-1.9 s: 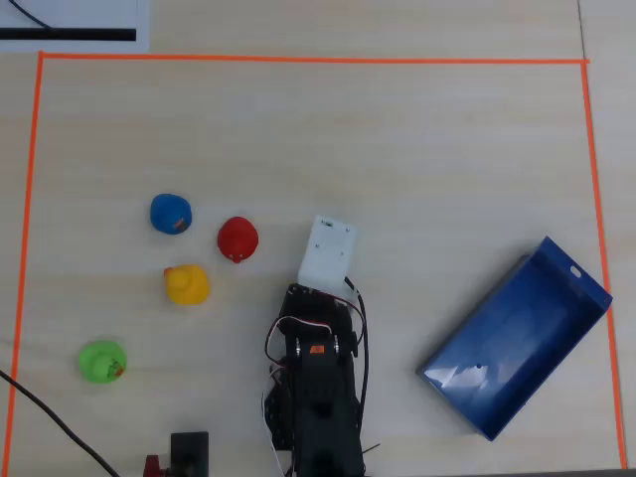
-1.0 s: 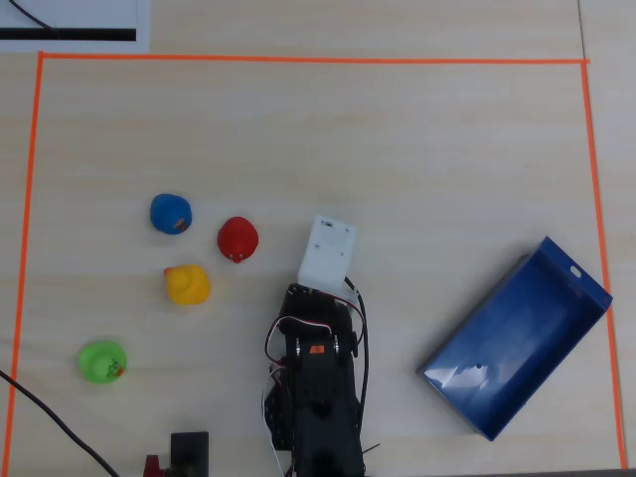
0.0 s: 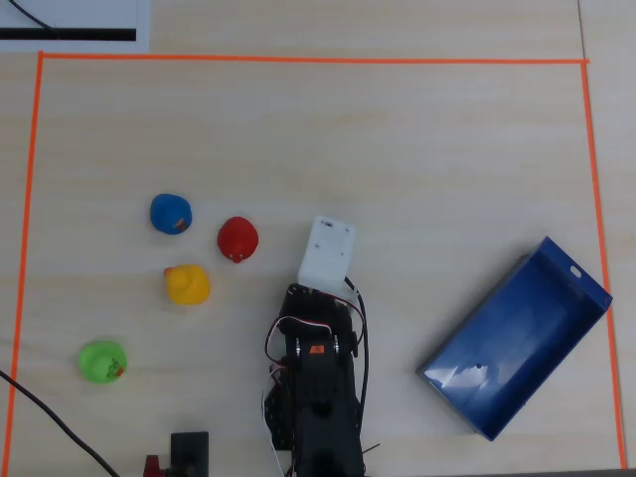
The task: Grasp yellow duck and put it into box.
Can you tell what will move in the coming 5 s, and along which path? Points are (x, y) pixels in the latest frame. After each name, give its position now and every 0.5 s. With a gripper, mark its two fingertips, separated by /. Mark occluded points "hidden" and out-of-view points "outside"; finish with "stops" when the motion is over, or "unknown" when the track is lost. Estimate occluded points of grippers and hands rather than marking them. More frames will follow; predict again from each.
gripper: (311, 293)/(305, 291) (311, 293)/(305, 291) (311, 293)/(305, 291) (310, 293)/(303, 291) (304, 287)/(294, 285) (318, 246)/(263, 235) (246, 278)/(191, 275) (208, 292)/(157, 286) (212, 290)/(163, 281) (197, 292)/(148, 283) (196, 292)/(149, 281)

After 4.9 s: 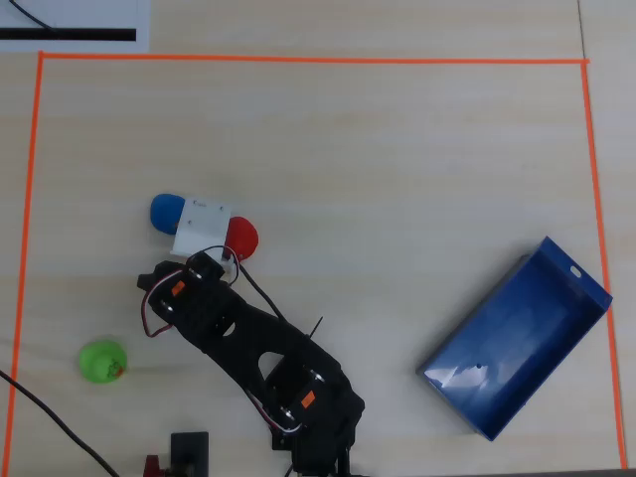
yellow rubber duck: hidden hidden hidden hidden hidden (280, 229) (372, 202) hidden hidden (541, 329) (547, 321)
gripper: (197, 292)/(149, 282) (196, 290)/(162, 283) (195, 288)/(170, 282) (193, 286)/(186, 284) (206, 283)/(200, 281) (258, 234)/(251, 231) (441, 223)/(434, 218) (538, 276)/(533, 270) (566, 318)/(562, 312) (537, 335)/(532, 329) (534, 336)/(526, 325)

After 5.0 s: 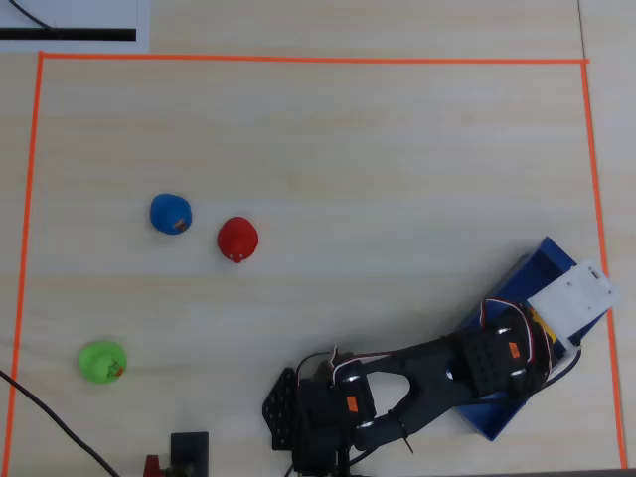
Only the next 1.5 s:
yellow rubber duck: (547, 321) (558, 302) stops
gripper: (534, 336)/(526, 325) (548, 311)/(543, 303) (390, 261)/(390, 261) (322, 281)/(322, 281)

